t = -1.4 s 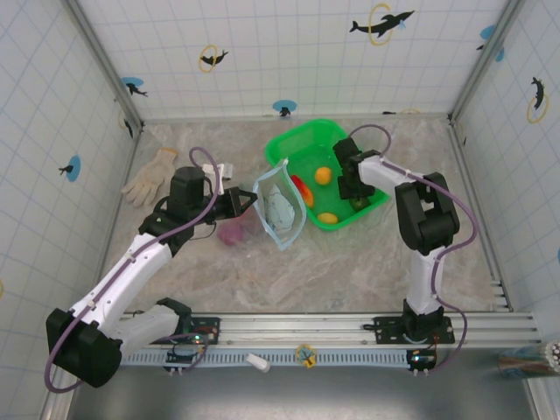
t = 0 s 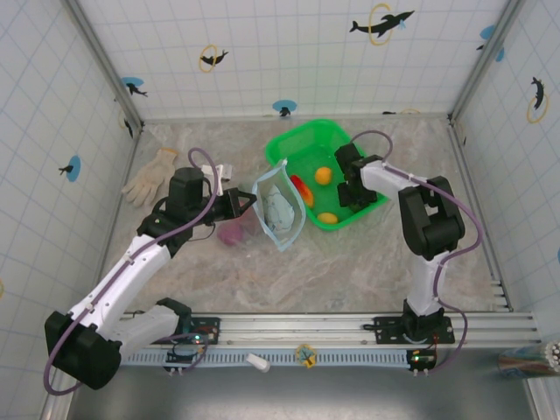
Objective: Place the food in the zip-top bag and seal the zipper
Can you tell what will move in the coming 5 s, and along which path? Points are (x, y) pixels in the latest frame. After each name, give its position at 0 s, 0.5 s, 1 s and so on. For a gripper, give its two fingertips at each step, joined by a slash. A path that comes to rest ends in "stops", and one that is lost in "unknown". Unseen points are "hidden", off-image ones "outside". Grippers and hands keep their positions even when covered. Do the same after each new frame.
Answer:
clear zip-top bag: (265, 213) (265, 213) (266, 213) (266, 212) (267, 209) (266, 208) (261, 204) (252, 199) (257, 204) (261, 207) (261, 208)
dark green vegetable: (358, 201) hidden hidden hidden (250, 198) (251, 203) (246, 204) (235, 199) (239, 204) (243, 206) (243, 206)
purple onion: (230, 233) (230, 233) (230, 233) (236, 236) (251, 242) (255, 246) (248, 244) (234, 240) (235, 244) stops
red apple: (242, 218) (242, 217) (242, 215) (244, 217) (249, 222) (252, 225) (247, 223) (234, 218) (235, 222) stops
dark maroon fruit: (252, 224) (252, 224) (252, 224) (255, 225) (264, 227) (268, 229) (262, 227) (248, 221) (251, 225) (255, 228) (255, 228)
robot's left gripper: (255, 198)/(255, 198) (255, 198)/(255, 198) (256, 195)/(256, 195) (257, 191)/(257, 191) (253, 179)/(253, 179) (247, 174)/(247, 174) (239, 176)/(239, 176) (231, 166)/(231, 166) (241, 177)/(241, 177) stops
robot's right gripper: (346, 201)/(365, 198) (347, 189)/(362, 187) (318, 168)/(333, 166) (272, 205)/(285, 200) (244, 193)/(262, 190) (238, 187)/(260, 182) (252, 178)/(265, 174) (277, 163)/(289, 160) (314, 167)/(338, 167) (313, 167)/(336, 168) (319, 179)/(337, 181)

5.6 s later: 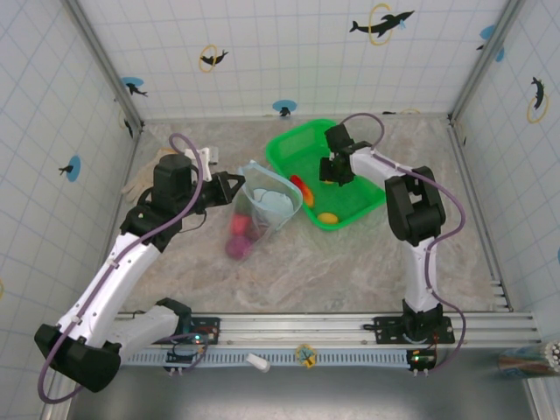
round orange fruit: (330, 176) hidden (291, 186) (266, 226) (254, 242) stops
red-orange mango: (302, 191) (302, 191) (302, 191) hidden (302, 191) (302, 191) (303, 191) (309, 190) (323, 184) (326, 169) (293, 177)
robot's left gripper: (243, 179)/(243, 179) (247, 184)/(247, 184) (250, 189)/(250, 189) (250, 187)/(250, 187) (248, 189)/(248, 189) (235, 188)/(235, 188) (229, 188)/(229, 188) (230, 190)/(230, 190) (234, 191)/(234, 191) (243, 192)/(243, 192) (246, 191)/(246, 191)
robot's right gripper: (322, 175)/(335, 176) (321, 161)/(335, 161) (282, 194)/(293, 188) (255, 217)/(270, 208) (264, 201)/(280, 192) (307, 169)/(324, 169) (298, 181)/(319, 181) (301, 189)/(314, 189) (318, 182)/(330, 183) (323, 170)/(334, 171) (275, 174)/(284, 171)

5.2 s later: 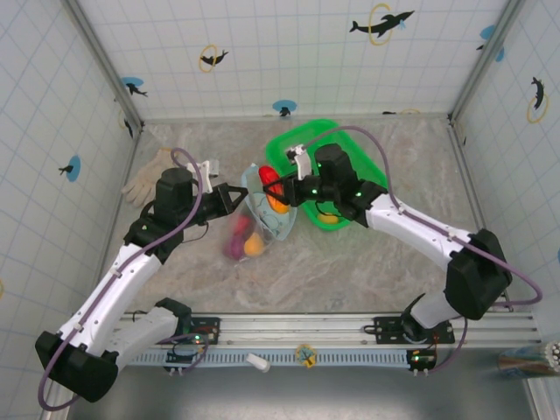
clear zip-top bag: (260, 214) (257, 214) (256, 214) (256, 214) (258, 214) (258, 214) (258, 214) (252, 215) (243, 216) (240, 216) (246, 219)
green plastic basket: (327, 172) (327, 172) (327, 172) (327, 172) (327, 172) (327, 172) (327, 172) (327, 172) (327, 172) (329, 156) (330, 144)
dark green vegetable: (247, 207) hidden hidden hidden (245, 205) (245, 205) (244, 205) (236, 206) (224, 208) (222, 209) hidden
round orange fruit: (254, 245) (253, 246) (252, 245) (252, 245) (251, 245) (251, 245) (251, 245) (246, 245) (239, 244) stops
red-orange mango: (274, 189) (257, 203) (264, 216) (266, 221) (265, 220) (265, 220) (265, 220) (257, 220) (246, 220) (244, 220) (249, 223)
purple onion: (235, 248) (235, 248) (235, 248) (235, 248) (235, 248) (235, 248) (235, 248) (231, 250) (223, 255) stops
red apple: (242, 226) (242, 225) (241, 224) (241, 223) (241, 222) (241, 221) (240, 222) (233, 225) (223, 229) stops
dark maroon fruit: (260, 232) (259, 232) (259, 232) (259, 232) (259, 232) (259, 232) (258, 232) (253, 232) (244, 233) stops
robot's left gripper: (246, 191)/(246, 191) (246, 191)/(246, 191) (246, 191)/(246, 191) (242, 190)/(242, 190) (241, 191)/(241, 191) (241, 191)/(241, 191) (239, 191)/(239, 191) (230, 191)/(230, 191) (216, 189)/(216, 189) (220, 188)/(220, 188) (236, 190)/(236, 190)
robot's right gripper: (264, 188)/(273, 184) (244, 203)/(254, 199) (241, 208)/(259, 205) (248, 195)/(269, 190) (285, 195)/(306, 191) (309, 203)/(330, 201) (324, 204)/(345, 203) (346, 218)/(358, 218) (322, 231)/(332, 229) (323, 216)/(338, 215) (328, 192)/(348, 192)

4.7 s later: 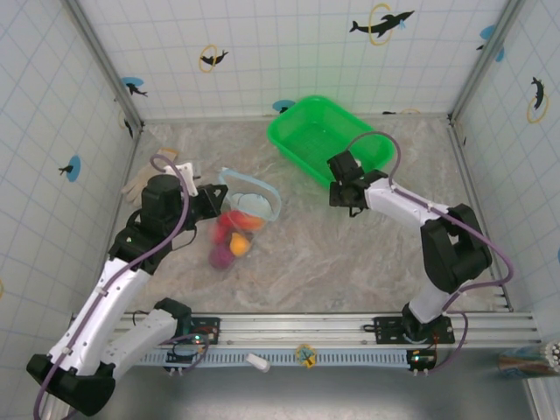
clear zip-top bag: (242, 216) (249, 220) (254, 224) (256, 225) (260, 212) (266, 194) (277, 196) (274, 191) (279, 194) (236, 212) (270, 215)
dark green vegetable: (223, 208) hidden hidden hidden (259, 196) (264, 188) (268, 186) (274, 186) (270, 195) (202, 228) (257, 208)
round orange fruit: (239, 245) (242, 249) (244, 252) (244, 254) (253, 246) (270, 232) (290, 228) (290, 228) (285, 228) (251, 229) (269, 245)
red-orange mango: (245, 220) (251, 224) (255, 227) (258, 230) (261, 218) (264, 205) (270, 215) (270, 214) (265, 210) (231, 234) (248, 232)
purple onion: (221, 256) (223, 256) (224, 256) (226, 256) (240, 248) hidden hidden hidden (276, 238) (242, 254) (253, 253)
red apple: (220, 232) (225, 233) (230, 234) (233, 233) hidden (257, 215) (264, 220) (263, 217) hidden (216, 237) hidden
dark maroon fruit: (243, 233) (246, 235) (248, 238) (251, 240) (258, 230) (272, 212) (285, 207) (284, 206) (287, 213) (236, 220) (270, 228)
robot's left gripper: (226, 188)/(226, 188) (244, 194)/(244, 194) (251, 198)/(251, 198) (251, 201)/(251, 201) (252, 202)/(256, 202) (234, 180)/(248, 182) (222, 175)/(239, 178) (243, 200)/(254, 199) (251, 184)/(251, 184) (243, 180)/(243, 180) (254, 198)/(254, 198)
robot's right gripper: (334, 196)/(350, 197) (312, 190)/(331, 186) (279, 220)/(297, 213) (274, 209)/(283, 206) (267, 184)/(268, 184) (269, 163)/(270, 163) (276, 167)/(276, 166) (282, 156)/(282, 156) (281, 154)/(289, 149) (318, 134)/(336, 132) (332, 180)/(353, 176)

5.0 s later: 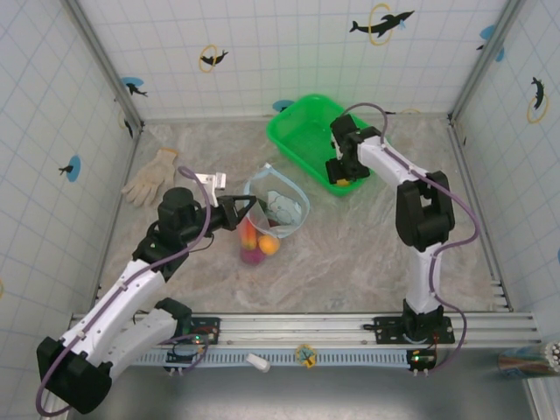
clear zip-top bag: (270, 215) (270, 215) (270, 215) (269, 214) (269, 213) (268, 213) (268, 215) (268, 216) (272, 208) (275, 201) (277, 194)
dark green vegetable: (257, 208) (257, 208) (258, 208) (257, 208) (257, 208) (258, 208) (258, 209) (257, 208) (258, 202) (259, 196) (265, 183)
round orange fruit: (269, 245) (269, 245) (269, 245) (268, 244) (268, 243) (269, 242) (266, 244) (264, 244) (270, 240) (276, 237) (285, 228)
red-orange mango: (248, 232) (248, 232) (248, 232) (248, 231) (248, 232) (251, 232) (249, 232) (248, 232) (252, 230) (257, 228) (265, 215)
small yellow potato: (343, 181) (341, 187) (343, 177) (342, 160) (309, 172) (278, 200) (276, 212) (280, 216) (277, 207) (274, 199) (278, 186)
dark maroon fruit: (270, 228) (270, 228) (270, 228) (268, 227) (267, 226) (268, 226) (265, 228) (263, 229) (268, 222) (273, 215) (280, 205)
robot's left gripper: (254, 198)/(254, 198) (255, 200)/(255, 200) (255, 199)/(255, 199) (255, 196)/(255, 196) (254, 192)/(254, 192) (254, 192)/(254, 192) (253, 192)/(253, 192) (253, 193)/(253, 193) (254, 195)/(254, 195) (258, 200)/(265, 202) (235, 174)/(248, 182)
robot's right gripper: (332, 180)/(353, 176) (329, 189)/(346, 185) (328, 182)/(343, 180) (332, 150)/(348, 151) (299, 156)/(314, 155) (268, 193)/(283, 189) (269, 190)/(287, 183) (272, 190)/(289, 183) (271, 182)/(285, 175) (269, 171)/(270, 171) (275, 151)/(276, 151)

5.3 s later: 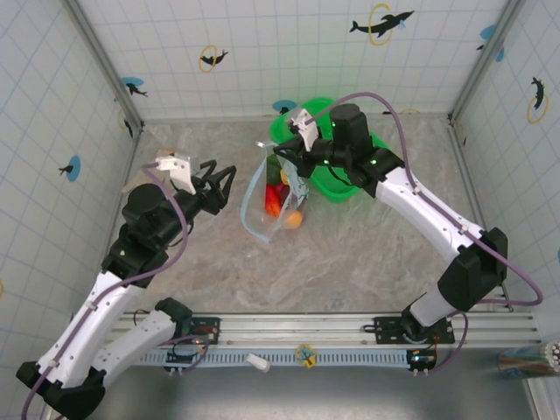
clear zip-top bag: (277, 191) (276, 206) (277, 204) (278, 201) (283, 203) (293, 211) (296, 213) (298, 213) (298, 216) (296, 219) (288, 218)
dark green vegetable: (274, 171) (251, 198) (249, 210) (249, 221) (254, 228) (261, 231) (263, 232) (263, 232) (262, 233) (260, 236) (256, 230)
round orange fruit: (293, 220) (289, 234) (291, 224) (294, 213) (301, 210) (312, 215) (315, 216) (318, 221) (318, 227) (317, 232) (314, 232)
red-orange mango: (272, 200) (261, 227) (269, 228) (278, 226) (288, 227) (297, 232) (299, 233) (298, 237) (296, 242) (293, 246) (289, 243)
small yellow potato: (286, 177) (270, 193) (264, 198) (258, 203) (261, 206) (271, 209) (274, 210) stops
dark maroon fruit: (287, 196) (280, 212) (278, 211) (276, 209) (281, 209) (291, 213) (294, 214) (296, 218) (296, 221) stops
robot's left gripper: (217, 163)/(234, 168) (237, 173)/(254, 187) (259, 181)/(263, 187) (261, 179)/(261, 179) (264, 183)/(264, 183) (270, 188)/(270, 188) (270, 190)/(270, 190) (268, 184)/(272, 192) (273, 186)/(273, 186) (270, 189)/(270, 189) (258, 184)/(258, 184)
robot's right gripper: (275, 150)/(275, 149) (272, 160)/(273, 159) (270, 176)/(270, 176) (286, 169)/(291, 160) (309, 165)/(318, 149) (272, 180)/(272, 162) (267, 183)/(267, 180) (270, 181)/(269, 178) (270, 182)/(270, 179) (276, 189)/(276, 186) (290, 191)/(291, 188)

